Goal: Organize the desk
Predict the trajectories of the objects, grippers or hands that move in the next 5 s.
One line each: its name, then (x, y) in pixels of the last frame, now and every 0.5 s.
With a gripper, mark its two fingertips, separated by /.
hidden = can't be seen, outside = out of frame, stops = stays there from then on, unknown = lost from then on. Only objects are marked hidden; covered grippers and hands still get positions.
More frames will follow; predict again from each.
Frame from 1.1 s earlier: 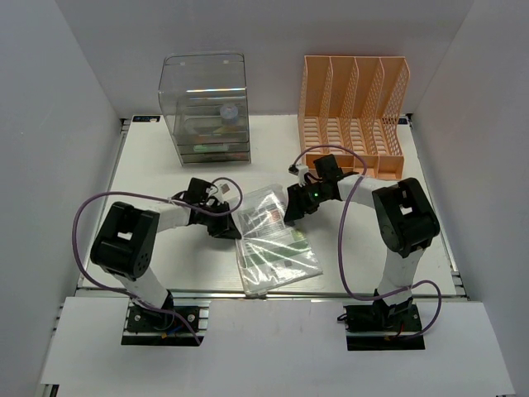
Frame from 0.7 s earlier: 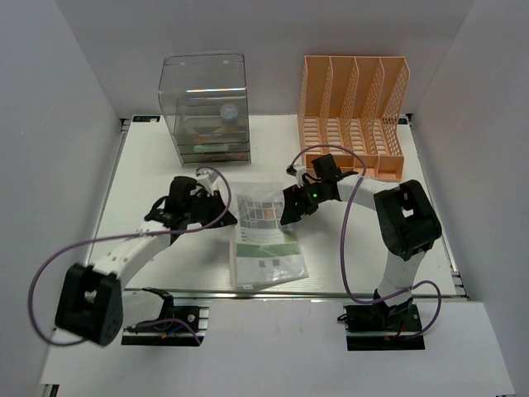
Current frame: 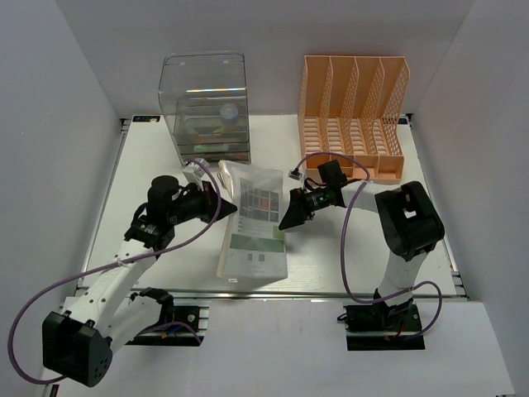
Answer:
clear plastic document pouch: (253, 222) (252, 222) (253, 224) (254, 223) (252, 217) (248, 210) (243, 208) (242, 209) (242, 209) (242, 173) (278, 129)
robot's left gripper: (237, 207)/(237, 207) (239, 211)/(239, 211) (238, 210)/(238, 210) (232, 211)/(232, 211) (236, 209)/(236, 209) (236, 203)/(236, 203) (233, 197)/(233, 197) (233, 199)/(233, 199) (229, 202)/(229, 202) (225, 201)/(225, 201) (196, 188)/(218, 191)
robot's right gripper: (279, 227)/(284, 224) (276, 225)/(280, 221) (274, 218)/(274, 215) (283, 208)/(280, 207) (275, 200)/(274, 198) (274, 200)/(272, 194) (267, 193)/(265, 199) (258, 186)/(256, 192) (260, 182)/(259, 183) (270, 184)/(270, 184) (297, 122)/(297, 122)

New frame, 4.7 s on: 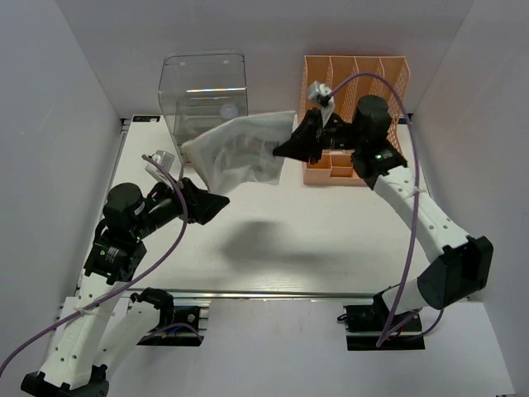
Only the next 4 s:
clear plastic document pouch: (241, 150) (305, 113) (355, 97) (359, 86) (361, 73) (357, 76) (352, 87) (351, 98) (356, 101)
robot's left gripper: (212, 192)/(229, 198) (180, 192)/(204, 194) (174, 208)/(200, 210) (174, 211)/(200, 213) (175, 211)/(201, 213) (176, 211)/(202, 212) (177, 211)/(203, 212) (182, 211)/(207, 212) (189, 201)/(214, 205)
robot's right gripper: (272, 150)/(272, 150) (332, 110)/(332, 110) (379, 103)/(379, 103) (381, 94)/(381, 94) (376, 84)/(376, 84) (363, 86)/(363, 86) (356, 100)/(356, 100) (349, 112)/(374, 108) (347, 184)/(371, 172)

